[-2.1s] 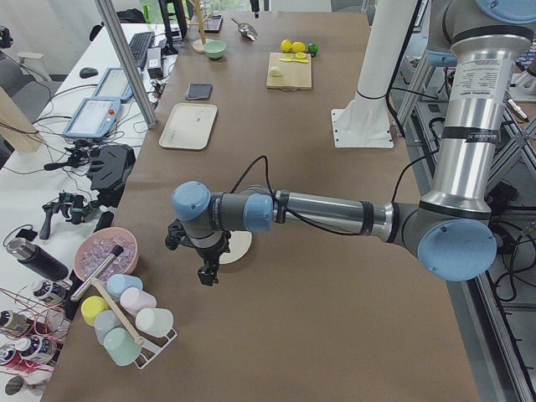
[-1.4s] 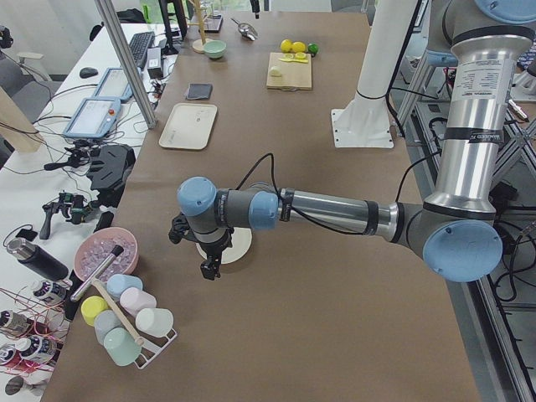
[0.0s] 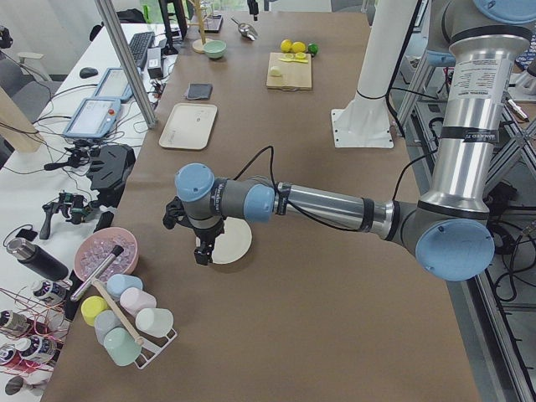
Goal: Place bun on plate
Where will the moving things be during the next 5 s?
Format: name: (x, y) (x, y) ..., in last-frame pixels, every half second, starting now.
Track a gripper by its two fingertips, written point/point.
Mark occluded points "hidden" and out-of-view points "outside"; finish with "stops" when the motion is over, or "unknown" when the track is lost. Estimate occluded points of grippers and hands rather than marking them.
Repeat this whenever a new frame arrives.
robot's left gripper: (209, 261)/(221, 234) (210, 263)/(221, 236) (211, 264)/(221, 238) (209, 273)/(217, 247) (217, 271)/(221, 247) (219, 278)/(223, 257) (221, 275)/(224, 258) (221, 272)/(224, 257) (220, 269)/(222, 255) (220, 268)/(222, 257) (221, 264)/(221, 263)

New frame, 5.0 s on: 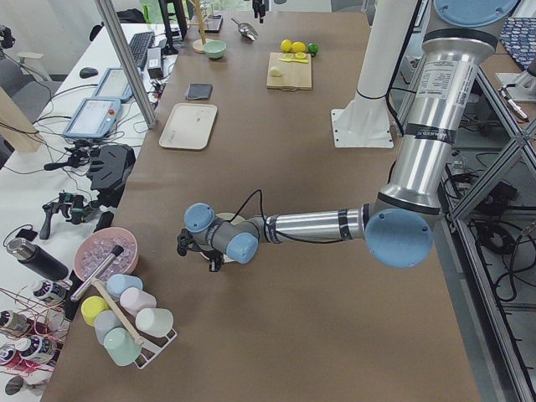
round cream plate: (224, 238) (221, 202) (225, 167) (243, 133) (248, 127) (253, 124) (258, 120) stops
robot's left gripper: (221, 264)/(221, 263) (221, 248)/(221, 247) (223, 181)/(223, 180) (247, 146)/(247, 146) (256, 138)/(256, 137) (260, 136)/(260, 135) (260, 134)/(260, 133) (261, 136)/(260, 130) (261, 139)/(259, 127) (261, 140)/(259, 127) (257, 137)/(256, 124)
robot's right gripper: (260, 21)/(255, 16) (259, 21)/(254, 16) (256, 19)/(252, 13) (255, 27)/(252, 22) (256, 34)/(253, 29) (260, 51)/(258, 45) (267, 62)/(265, 56) (272, 68)/(271, 62) (275, 72)/(275, 66) (273, 71)/(273, 68) (264, 68)/(264, 67)

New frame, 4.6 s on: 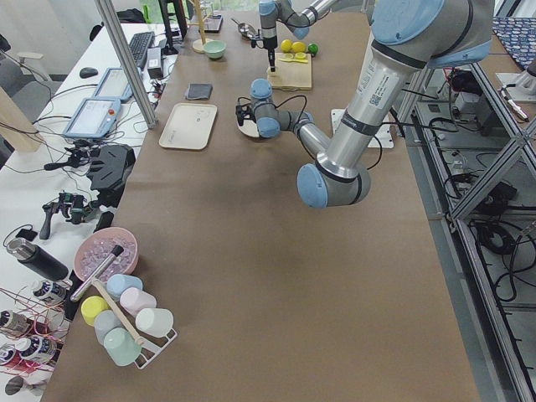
pale bun: (272, 70) (265, 73) (260, 80) (260, 96) (259, 113) (259, 122) stops
robot's left gripper: (261, 139)/(259, 126) (255, 140)/(254, 126) (246, 167)/(244, 151) (242, 179)/(242, 163) (243, 182)/(243, 166) (245, 184)/(245, 168) (244, 184)/(244, 168) (243, 187)/(242, 171) (226, 207)/(228, 191) (212, 246)/(220, 224) (229, 272)/(237, 246)
robot's right gripper: (272, 71)/(272, 68) (262, 69)/(262, 68) (263, 93)/(262, 92) (258, 112)/(258, 111) (256, 116)/(256, 114) (256, 121)/(256, 117) (254, 120)/(254, 113) (250, 101)/(251, 92) (244, 57)/(242, 49) (251, 30)/(246, 22) (255, 17)/(250, 10)

